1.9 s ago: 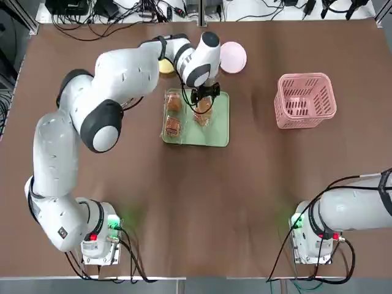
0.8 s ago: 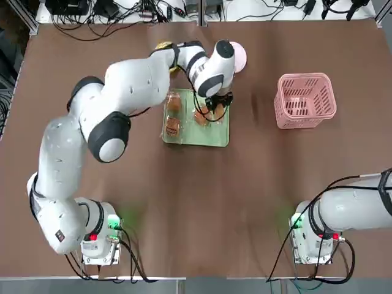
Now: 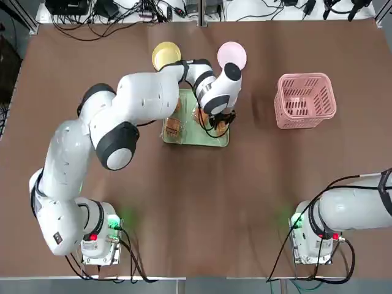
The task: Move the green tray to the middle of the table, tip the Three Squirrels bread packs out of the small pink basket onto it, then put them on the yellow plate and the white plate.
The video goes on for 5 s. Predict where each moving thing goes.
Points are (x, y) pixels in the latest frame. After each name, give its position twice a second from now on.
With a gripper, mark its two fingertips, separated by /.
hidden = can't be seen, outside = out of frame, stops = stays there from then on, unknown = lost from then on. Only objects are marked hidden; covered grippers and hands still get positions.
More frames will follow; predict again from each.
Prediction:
light wrapped bread pack: (221, 126) (221, 118) stops
light wrapped bread pack: (202, 115) (202, 115) (202, 115) (202, 115) (202, 115) (202, 115) (202, 115) (202, 115) (202, 116) (201, 115) (198, 107)
left gripper: (215, 127)/(227, 124) (214, 119)/(227, 116) (216, 120)/(230, 117) (214, 120)/(231, 116) (212, 112)/(231, 108) (204, 98)/(223, 95) (195, 100)/(215, 100) (193, 108)/(213, 109) (193, 116)/(212, 118) (194, 115)/(209, 116) (192, 106)/(206, 108)

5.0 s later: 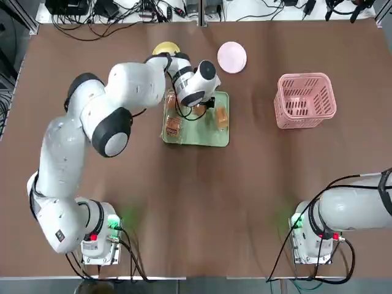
light wrapped bread pack: (198, 107) (205, 100) (209, 99) (212, 100) (214, 100) (215, 100) (217, 100) stops
left gripper: (192, 106)/(206, 108) (198, 99)/(212, 100) (203, 98)/(217, 97) (206, 98)/(219, 97) (208, 99)/(222, 97) (209, 99)/(223, 97) (209, 98)/(225, 96) (209, 96)/(228, 93) (209, 88)/(228, 85) (199, 75)/(219, 71) (165, 56)/(185, 54)

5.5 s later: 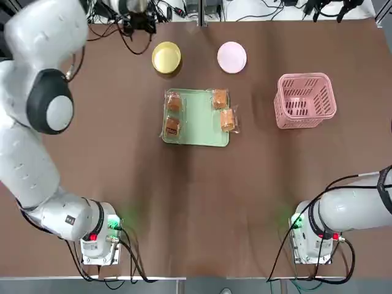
dark wrapped bread pack: (174, 102) (174, 102) (174, 102) (174, 102) (174, 102) (174, 102) (174, 102) (174, 102) (174, 102) (175, 98) (170, 74)
left gripper: (130, 38)/(151, 37) (101, 31)/(121, 30) (71, 23)/(92, 23) (84, 27)/(105, 25) (118, 60)/(138, 59) (148, 91)/(166, 90) (161, 100)/(178, 99) (165, 99)/(182, 98) (167, 101)/(183, 99) (168, 98)/(183, 97) (163, 73)/(176, 71)
right gripper: (314, 21)/(339, 22) (302, 27)/(325, 27) (290, 32)/(311, 31) (261, 48)/(281, 48) (247, 57)/(265, 57) (238, 63)/(256, 64) (232, 68)/(249, 70) (227, 71)/(244, 73) (217, 81)/(233, 84) (213, 90)/(230, 92) (212, 97)/(228, 99)

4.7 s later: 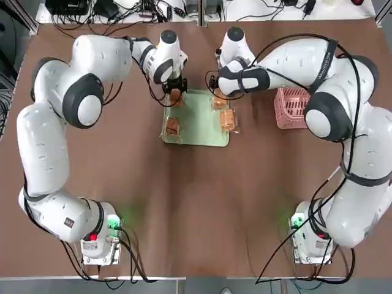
dark wrapped bread pack: (176, 97) (165, 59) (164, 53) (165, 55) stops
light wrapped bread pack: (220, 99) (219, 100) (219, 101) (221, 85) (224, 71) (228, 65) (232, 59) (234, 55) stops
left gripper: (169, 96)/(183, 95) (159, 58)/(171, 55) (157, 53)/(170, 49) (157, 55)/(172, 50) (158, 61)/(174, 56) (161, 82)/(178, 79) (164, 103)/(181, 102) (166, 120)/(184, 121) (165, 123)/(182, 125) (165, 126)/(181, 128) (165, 128)/(179, 130)
right gripper: (213, 93)/(229, 96) (212, 99)/(227, 101) (212, 100)/(225, 102) (215, 83)/(228, 85) (218, 68)/(232, 71) (221, 62)/(236, 65) (225, 57)/(239, 60) (227, 52)/(243, 56) (227, 54)/(244, 57) (222, 79)/(238, 81) (219, 100)/(236, 103)

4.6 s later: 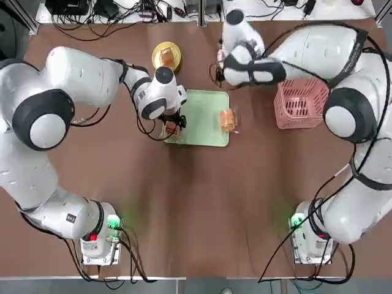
dark wrapped bread pack: (173, 127) (172, 128) (172, 128) (173, 127) (167, 105) (157, 66) (157, 50) (160, 50) (163, 50) stops
light wrapped bread pack: (228, 119) (228, 119) (229, 120) (229, 121) (228, 122) (226, 119) (223, 81) (227, 69) (232, 56) stops
left gripper: (165, 127)/(181, 129) (165, 128)/(179, 130) (166, 127)/(179, 130) (167, 127)/(180, 129) (160, 105)/(174, 107) (150, 66)/(164, 66) (151, 51)/(164, 50) (153, 51)/(167, 49) (156, 51)/(170, 49) stops
right gripper: (220, 86)/(236, 89) (219, 104)/(236, 106) (219, 112)/(236, 115) (219, 119)/(236, 121) (221, 120)/(235, 123) (219, 117)/(233, 119) (217, 78)/(230, 81) (221, 65)/(234, 68) (226, 52)/(239, 56) stops

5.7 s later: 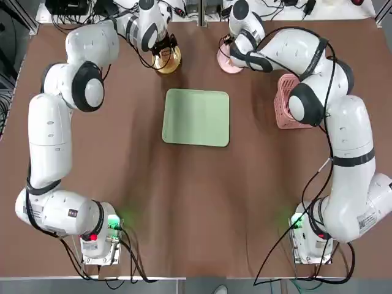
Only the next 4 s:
left gripper: (157, 56)/(175, 51) (152, 46)/(170, 42) (147, 36)/(165, 33) (134, 27)/(153, 24) (98, 20)/(117, 18) outside outside outside (62, 16)/(83, 15)
right gripper: (227, 51)/(241, 55) (227, 51)/(242, 55) (226, 51)/(242, 55) (226, 51)/(243, 54) (228, 44)/(245, 47) (230, 34)/(247, 37) outside outside outside

